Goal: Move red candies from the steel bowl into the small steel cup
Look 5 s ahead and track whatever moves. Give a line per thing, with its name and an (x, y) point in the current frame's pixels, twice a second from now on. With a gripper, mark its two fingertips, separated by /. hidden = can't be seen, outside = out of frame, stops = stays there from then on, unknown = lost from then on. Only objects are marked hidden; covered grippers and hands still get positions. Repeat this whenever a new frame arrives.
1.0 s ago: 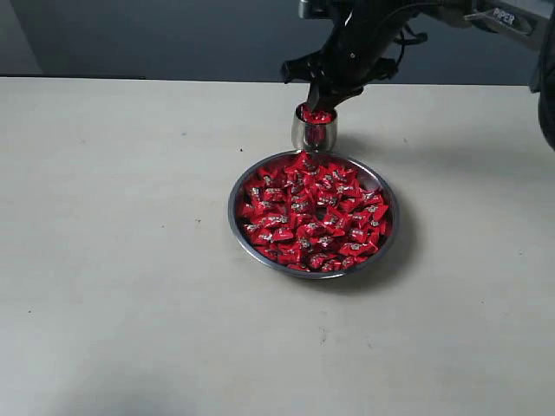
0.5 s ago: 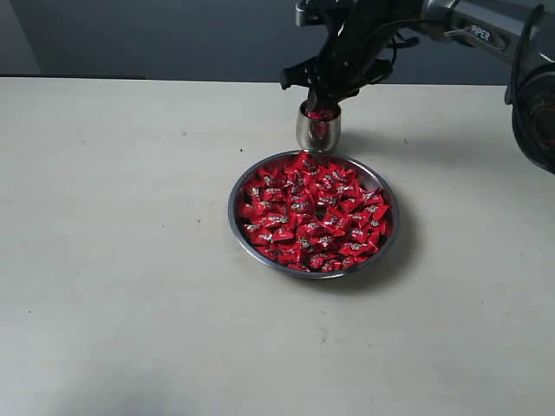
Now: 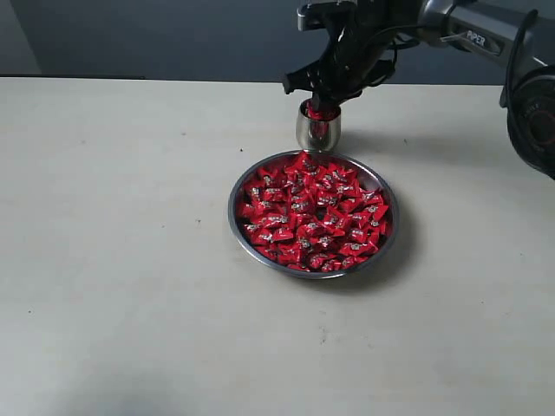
robot's right gripper: (314, 109)/(326, 107) (313, 79)/(335, 75) (330, 51)/(352, 48) (379, 48)/(379, 48) (443, 3)/(444, 3) outside outside outside outside outside outside

